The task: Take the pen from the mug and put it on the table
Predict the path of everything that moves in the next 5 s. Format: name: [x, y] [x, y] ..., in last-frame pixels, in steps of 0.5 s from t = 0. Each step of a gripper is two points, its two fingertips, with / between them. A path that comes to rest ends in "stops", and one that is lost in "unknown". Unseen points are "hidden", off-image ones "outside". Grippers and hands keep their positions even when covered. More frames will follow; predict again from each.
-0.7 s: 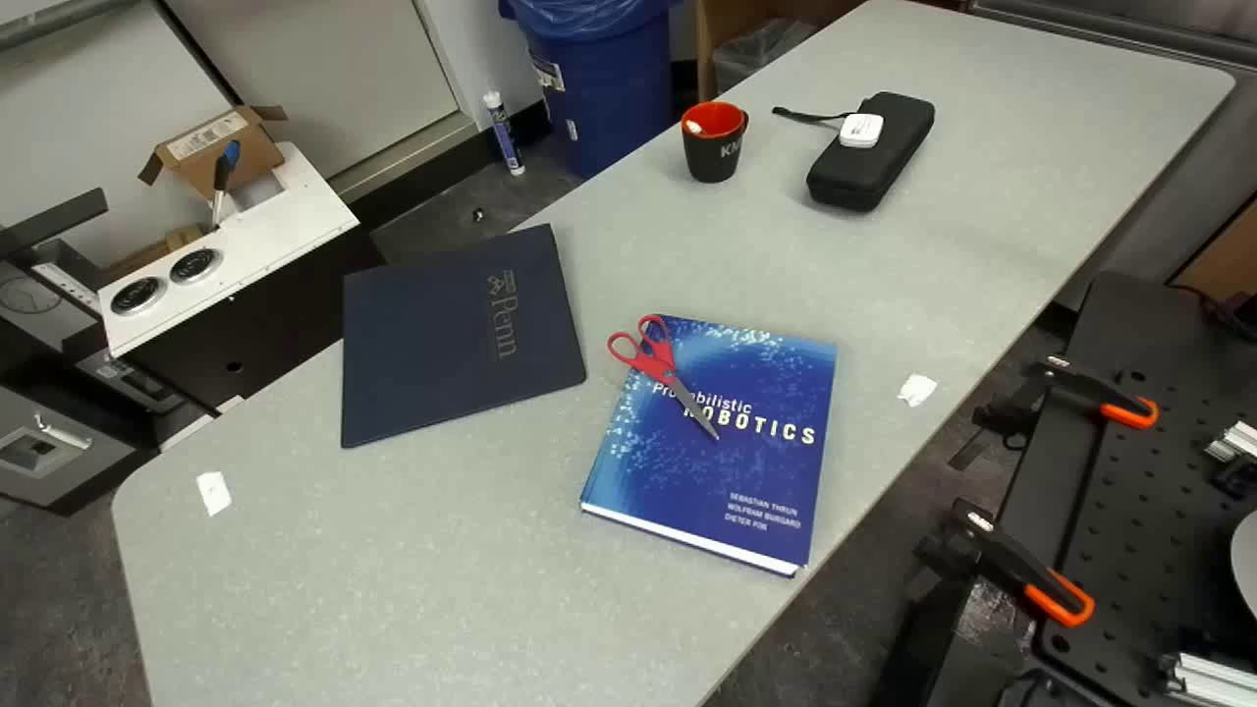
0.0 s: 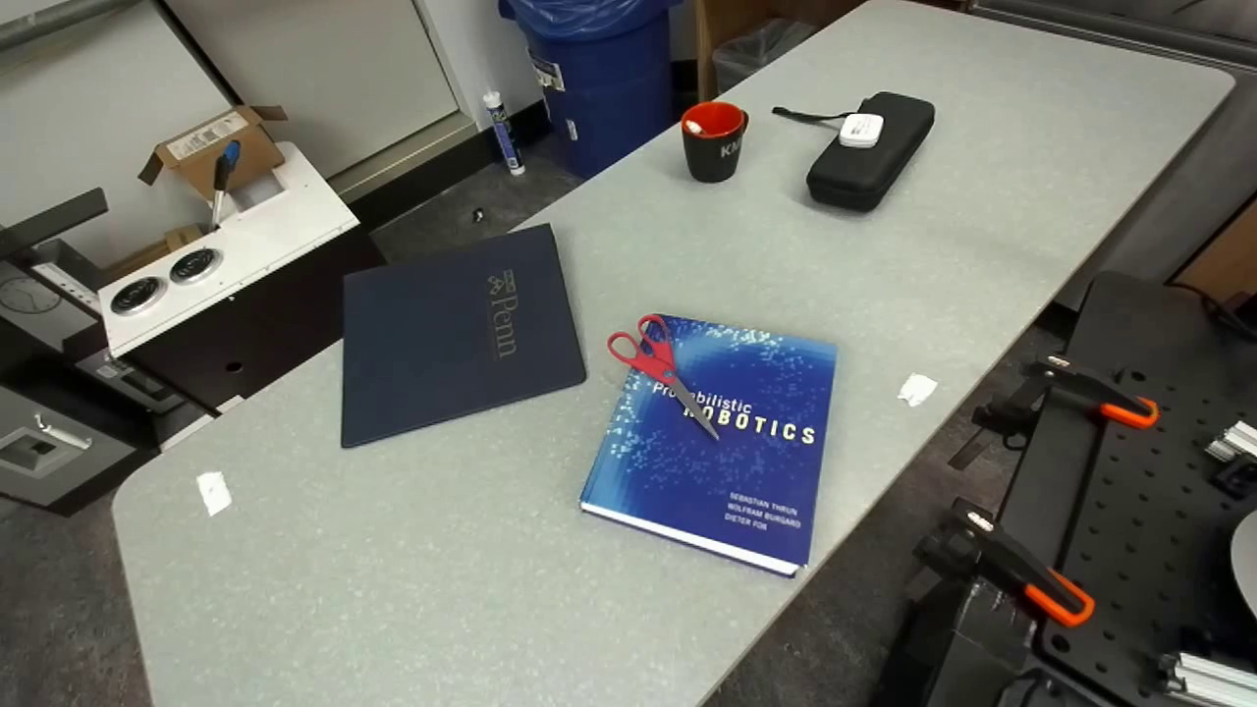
white and gray pen: [709, 143] [709, 143] [709, 143] [709, 143] [709, 143] [709, 143] [709, 143] [709, 143] [707, 143] [704, 133] [697, 102]
black robot gripper: outside outside outside [706, 61]/[780, 45] [671, 109]/[743, 92] [665, 117]/[736, 101] [659, 125]/[728, 110] [667, 128]/[717, 116] [683, 122]/[704, 117] [692, 100]/[702, 98] [691, 57]/[701, 55]

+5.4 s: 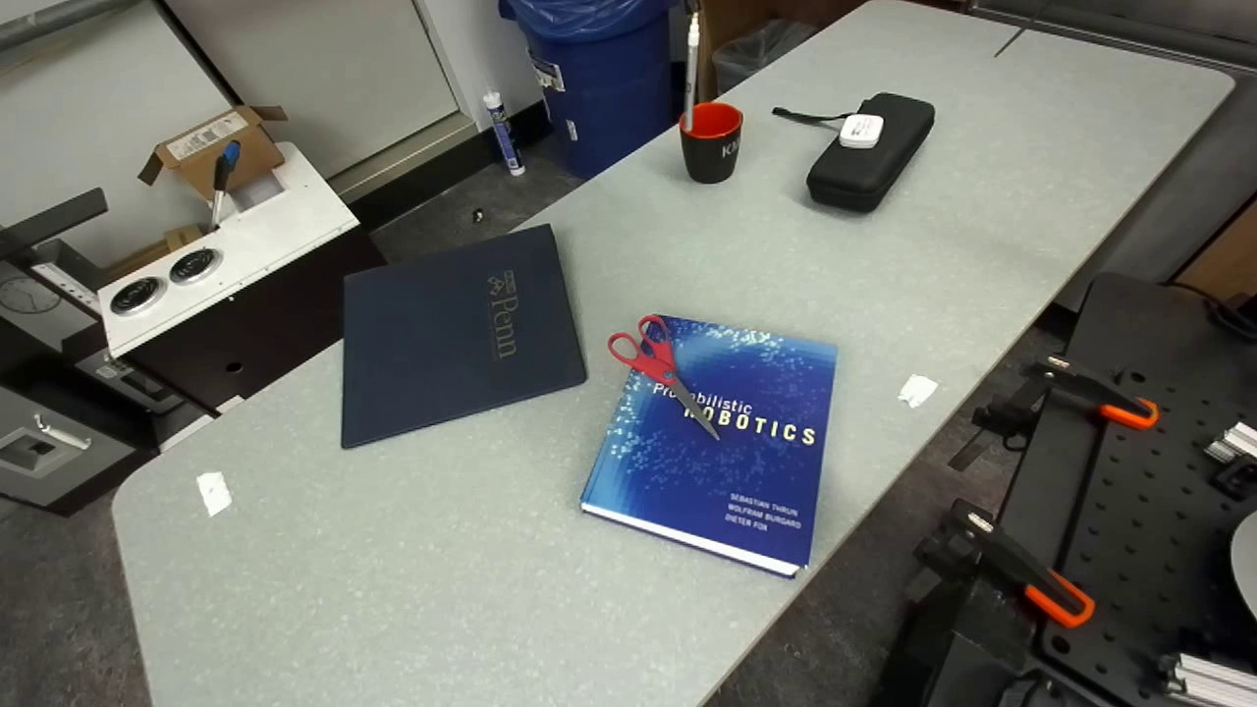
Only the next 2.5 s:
white and gray pen: [691, 75] [752, 148] [725, 189] [683, 213] stops
black robot gripper: [689, 20]/[699, 18] [746, 102]/[756, 96] [715, 151]/[725, 145] [676, 144]/[710, 120] [652, 147]/[699, 117] [638, 145]/[699, 108]

